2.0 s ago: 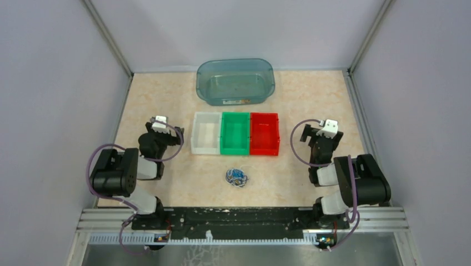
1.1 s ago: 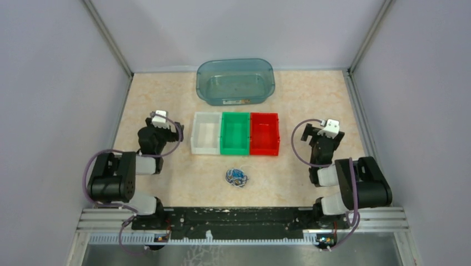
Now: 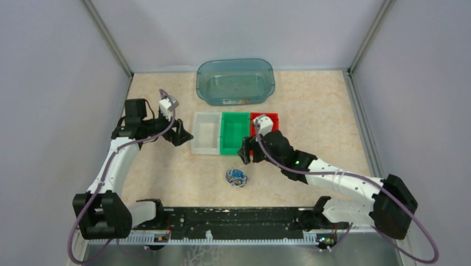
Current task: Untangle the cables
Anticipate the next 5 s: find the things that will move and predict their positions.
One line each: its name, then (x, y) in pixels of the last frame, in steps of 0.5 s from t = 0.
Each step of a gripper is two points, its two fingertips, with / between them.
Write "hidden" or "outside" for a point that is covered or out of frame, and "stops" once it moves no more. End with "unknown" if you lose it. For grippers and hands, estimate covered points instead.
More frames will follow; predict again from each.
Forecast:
robot's left gripper: (181, 124)/(193, 136) (182, 129)/(193, 141) (182, 130)/(193, 143) (184, 133)/(193, 148) (187, 136)/(195, 153) (187, 136)/(195, 152) (187, 136)/(195, 152) (191, 138)/(198, 155) stops
robot's right gripper: (238, 151)/(251, 145) (228, 172)/(236, 167) (229, 172)/(230, 171) (210, 158)/(210, 158) (218, 161)/(224, 157) (234, 181)/(239, 178) (222, 170)/(222, 170) (214, 165)/(218, 162) (227, 176)/(234, 171) (231, 170)/(236, 168) (233, 171)/(237, 169)

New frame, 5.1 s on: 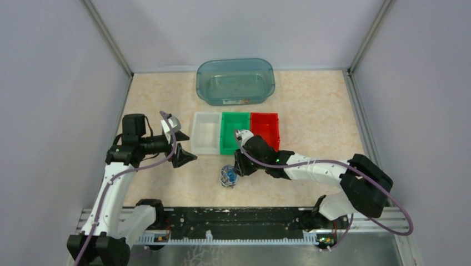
blue cable: (230, 175) (230, 175) (230, 175) (230, 175) (230, 175) (230, 175) (230, 175) (229, 176) (221, 177) (209, 174) (200, 169)
white cable: (229, 177) (229, 177) (229, 177) (229, 177) (228, 177) (228, 177) (229, 177) (228, 177) (222, 175) (211, 170) (201, 165)
yellow cable: (229, 179) (229, 179) (229, 179) (229, 179) (229, 179) (229, 179) (229, 179) (228, 179) (223, 178) (213, 173) (204, 167)
dark grey cable: (228, 177) (228, 177) (228, 177) (228, 177) (228, 177) (228, 177) (228, 177) (227, 178) (221, 180) (211, 177) (201, 172)
robot's right gripper: (233, 170)/(237, 168) (234, 168)/(238, 166) (232, 170)/(234, 169) (234, 167)/(239, 164) (232, 173)/(235, 170) (231, 171)/(231, 171) (233, 165)/(237, 162) (230, 171)/(232, 169) (222, 162)/(222, 162) (206, 154)/(206, 154) (197, 153)/(197, 153)

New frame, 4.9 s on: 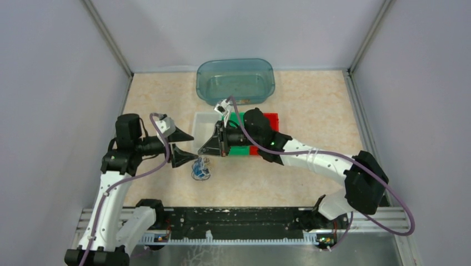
blue cable: (200, 169) (197, 169) (197, 171) (195, 168) (198, 168) (204, 165) (205, 172) (187, 153) (197, 166) (215, 176) (217, 180)
white cable: (202, 165) (199, 164) (198, 165) (195, 161) (195, 157) (196, 149) (186, 134) (166, 118) (164, 120) (157, 107) (157, 105)
yellow cable: (204, 167) (202, 167) (203, 171) (200, 168) (202, 170) (209, 170) (213, 179) (188, 158) (204, 170) (218, 176) (218, 181)
dark grey cable: (201, 172) (199, 172) (198, 174) (196, 171) (199, 172) (207, 171) (208, 169) (184, 159) (198, 170) (214, 182) (218, 187)
robot's left gripper: (194, 139)/(198, 156) (198, 148)/(199, 155) (198, 150)/(198, 150) (197, 148)/(197, 148) (195, 143)/(195, 143) (189, 121)/(189, 121) (169, 89)/(169, 89) (146, 59)/(146, 59) (159, 73)/(159, 73) (155, 69)/(155, 69) (150, 62)/(150, 62)
robot's right gripper: (198, 152)/(198, 152) (194, 154)/(194, 154) (198, 154)/(202, 148) (200, 167)/(205, 154) (185, 165)/(190, 154) (201, 173)/(207, 164) (206, 175)/(213, 167) (208, 176)/(217, 166) (181, 152)/(190, 136) (181, 160)/(185, 153) (197, 169)/(206, 156)

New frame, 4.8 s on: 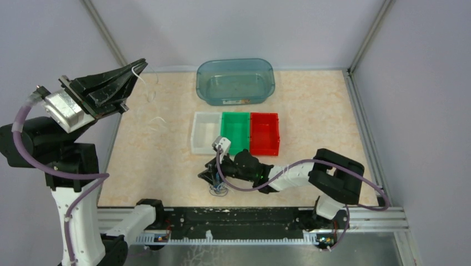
blue cable: (217, 180) (217, 179) (217, 179) (217, 179) (217, 179) (217, 179) (217, 179) (217, 179) (217, 179) (217, 183) (212, 171)
white cable: (151, 100) (169, 115) (185, 124) (197, 122) (205, 123) (206, 128) (206, 133) stops
robot's left gripper: (145, 59)/(145, 59) (172, 86)/(172, 86) (186, 102)/(186, 102) (200, 101)/(200, 101) (206, 101)/(206, 101) (209, 98)/(209, 99) (207, 109)/(207, 109) (197, 106)/(204, 111) (170, 108)/(183, 118) (178, 118)/(188, 130) (179, 118)/(188, 130)
robot's right gripper: (198, 174)/(204, 165) (195, 148)/(205, 130) (215, 144)/(227, 132) (229, 137)/(242, 128) (231, 136)/(245, 128) (233, 137)/(246, 129) (233, 137)/(246, 129) (229, 140)/(243, 132) (214, 171)/(222, 161) (212, 180)/(216, 173) (213, 167)/(213, 167)

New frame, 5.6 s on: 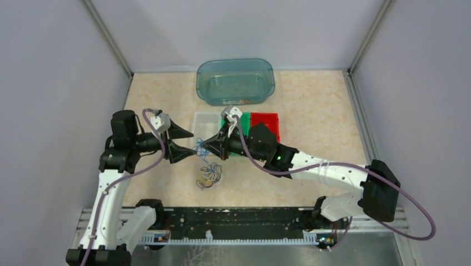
blue cable: (204, 154) (201, 150) (202, 148) (196, 144) (181, 128) (181, 124) (186, 128) (188, 136) (193, 148) (189, 139) (178, 125)
robot's left gripper: (194, 135)/(197, 151) (196, 140)/(197, 141) (191, 130)/(191, 130) (185, 115)/(185, 115) (162, 79)/(162, 79) (151, 70)/(151, 70) (172, 96)/(172, 96) (177, 104)/(177, 104) (177, 105)/(177, 105) (162, 83)/(162, 83) (131, 49)/(131, 49)
robot's right gripper: (201, 144)/(201, 143) (199, 142)/(199, 142) (203, 153)/(212, 143) (196, 162)/(203, 151) (200, 161)/(200, 160) (199, 157)/(209, 146) (211, 135)/(225, 120) (183, 146)/(191, 123) (167, 136)/(169, 131) (186, 162)/(189, 156) (194, 171)/(198, 164)

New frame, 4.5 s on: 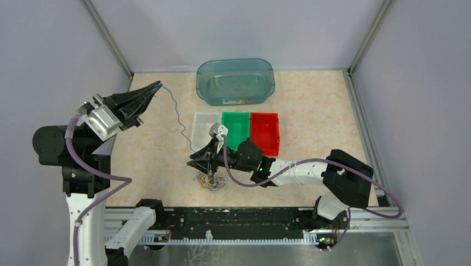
blue cable: (188, 138) (177, 124) (167, 117) (143, 96) (143, 97) (169, 110) (164, 113) (163, 115) (168, 113) (169, 114) (167, 125)
robot's left gripper: (161, 81)/(161, 81) (129, 47)/(129, 47) (104, 25)/(104, 25) outside (89, 13)/(89, 13) (124, 34)/(124, 34) (110, 24)/(110, 24) (127, 39)/(127, 39) (130, 42)/(130, 42) stops
robot's right gripper: (187, 162)/(189, 157) (195, 171)/(199, 165) (200, 173)/(203, 170) (208, 177)/(211, 173) (193, 156)/(203, 141) (173, 148)/(182, 130) (185, 160)/(187, 157) (183, 163)/(192, 148) (179, 154)/(187, 140) (194, 138)/(203, 125) (187, 157)/(190, 143)

